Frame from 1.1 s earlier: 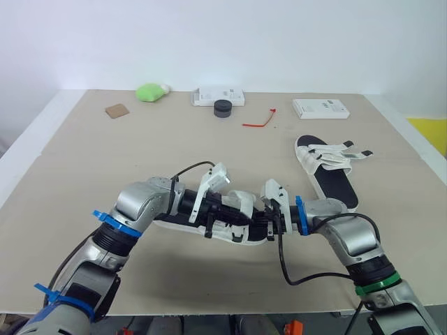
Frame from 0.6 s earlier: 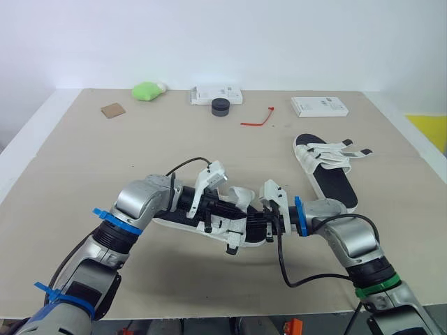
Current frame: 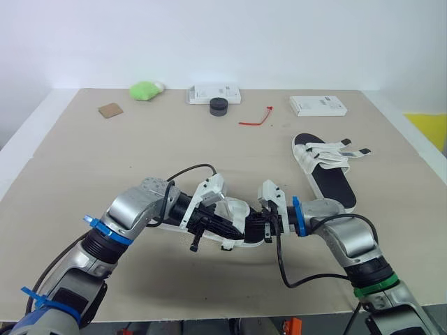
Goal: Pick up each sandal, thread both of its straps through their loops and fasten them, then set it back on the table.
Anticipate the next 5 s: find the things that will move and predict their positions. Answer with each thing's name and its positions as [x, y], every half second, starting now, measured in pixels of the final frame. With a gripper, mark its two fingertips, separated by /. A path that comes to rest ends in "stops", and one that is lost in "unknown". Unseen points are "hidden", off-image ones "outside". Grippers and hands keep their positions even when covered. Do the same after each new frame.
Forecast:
white sandal with black insole: [206, 220] [206, 220] [206, 220] [206, 220] [206, 220] [211, 216] [211, 216] [211, 216] [212, 213] stops
left gripper: [244, 237]/[244, 234] [244, 231]/[243, 228] [249, 244]/[247, 241] [222, 220]/[219, 204] [214, 267]/[212, 237] [223, 267]/[220, 238] [232, 256]/[230, 253] [226, 254]/[225, 251] [223, 211]/[220, 210] [233, 202]/[226, 204] [243, 192]/[232, 198]

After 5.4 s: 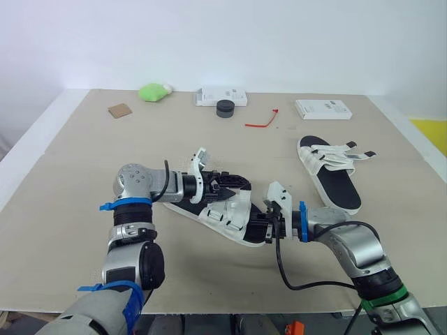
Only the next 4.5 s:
white sandal with black insole: [215, 212] [215, 212] [218, 212] [231, 208] [235, 209] [238, 209] [222, 196] [146, 148] [139, 156] [141, 158]
left gripper: [251, 184]/[236, 193] [245, 122]/[237, 140] [209, 193]/[205, 179] [206, 225]/[207, 204] [220, 231]/[219, 207] [232, 229]/[230, 212] [221, 205]/[217, 201] [154, 151]/[150, 148] [151, 159]/[144, 157] [160, 168]/[142, 163]
right gripper: [232, 221]/[232, 217] [233, 223]/[233, 219] [237, 222]/[237, 218] [261, 211]/[261, 208] [292, 211]/[292, 208] [310, 210]/[311, 206] [305, 206]/[306, 203] [292, 202]/[293, 198] [289, 196]/[290, 193] [294, 187]/[295, 184]

